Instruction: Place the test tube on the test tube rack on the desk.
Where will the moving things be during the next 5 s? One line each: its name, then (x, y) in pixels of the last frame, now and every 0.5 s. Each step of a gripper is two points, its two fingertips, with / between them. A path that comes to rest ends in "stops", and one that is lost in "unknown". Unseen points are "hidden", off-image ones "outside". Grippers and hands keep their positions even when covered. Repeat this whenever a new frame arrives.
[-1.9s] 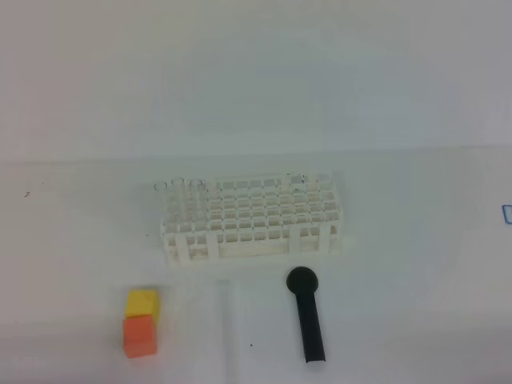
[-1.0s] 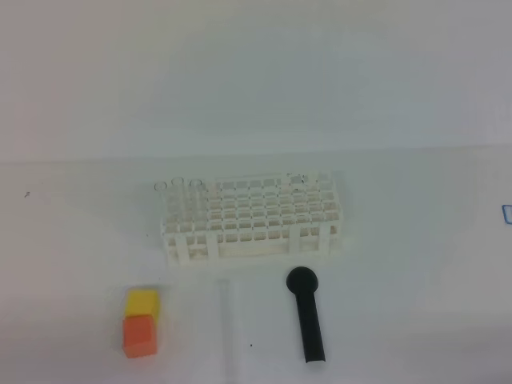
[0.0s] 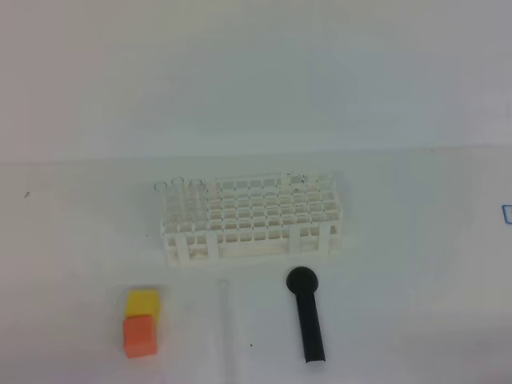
clear glass test tube: (228, 334) (228, 334) (228, 334) (228, 334) (228, 334) (228, 334) (228, 334) (228, 334) (228, 334) (224, 330) (210, 290)
left gripper: outside outside outside (58, 291)/(78, 294) (139, 324)/(171, 327) (166, 333)/(200, 334) (193, 343)/(228, 342) (209, 348)/(245, 345) (215, 364)/(245, 362) (217, 368)/(238, 367) (196, 326)/(213, 329)

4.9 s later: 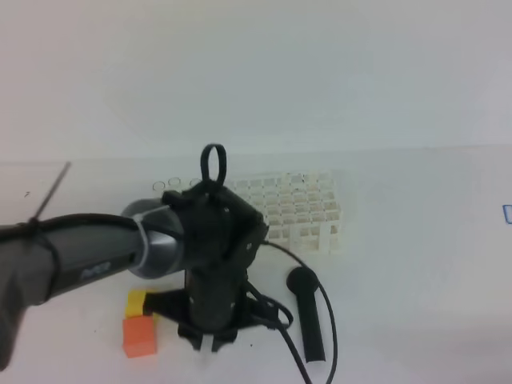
clear glass test tube: (209, 310) (213, 208) (251, 112) (227, 213) (228, 252) (238, 282) (237, 288) (233, 286) (237, 290) (256, 304) (263, 311)
left gripper: (198, 350)/(214, 351) (192, 232)/(208, 238) (234, 152)/(252, 162) (216, 254)/(235, 260) (228, 282)/(246, 292) (241, 305)/(258, 317) (233, 305)/(251, 317) (231, 303)/(250, 315) (242, 313)/(260, 324) (254, 324)/(271, 339) (260, 329)/(277, 346)
right gripper: outside outside outside outside outside outside outside (362, 341)/(366, 327) (270, 295)/(277, 276) (247, 271)/(269, 226) (231, 275)/(258, 223)

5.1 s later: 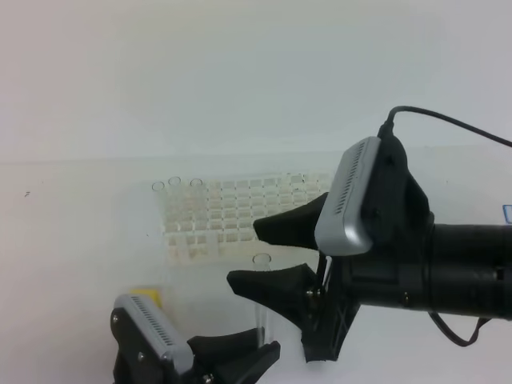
clear glass test tube: (263, 311) (255, 302) (264, 285) (268, 278) (272, 270) (350, 182) (350, 229) stops
left gripper: (260, 330)/(277, 346) (254, 322)/(270, 338) (262, 308)/(280, 324) (254, 300)/(279, 310) (247, 292)/(278, 297) (270, 291)/(281, 303) (187, 290)/(200, 310) (81, 320)/(91, 330) (75, 322)/(86, 332) (57, 313)/(68, 326) outside
right gripper: (229, 280)/(255, 228) (226, 290)/(250, 235) (224, 293)/(245, 241) (234, 269)/(249, 233) (244, 246)/(253, 226) (329, 158)/(344, 133) (327, 210)/(341, 186) (326, 212)/(338, 188) stops

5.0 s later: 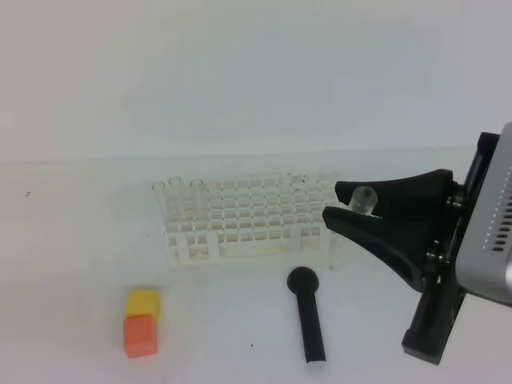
clear glass test tube: (347, 230) (354, 225) (354, 225) (355, 224) (358, 222) (359, 220) (361, 219) (357, 222) (352, 218) (363, 189) (375, 159)
right gripper: (323, 215)/(336, 190) (330, 209)/(343, 184) (330, 209)/(343, 184) (331, 207)/(345, 183) (334, 204)/(348, 181) (335, 203)/(350, 180) (337, 202)/(351, 178) (332, 206)/(346, 184) (328, 201)/(342, 180) (340, 168)/(358, 149) (353, 135)/(373, 117)

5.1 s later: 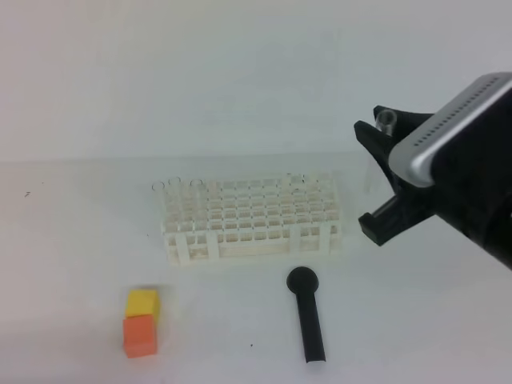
clear glass test tube: (377, 154) (314, 171) (251, 188) (216, 195) (208, 201) (208, 208) stops
right gripper: (356, 128)/(376, 111) (294, 144)/(312, 130) (232, 161)/(247, 149) (196, 171)/(209, 159) (187, 181)/(199, 168) (183, 188)/(202, 169) (194, 160)/(213, 141) (217, 110)/(228, 99) (227, 63)/(234, 55) (236, 36)/(244, 28) (258, 37)/(266, 28)

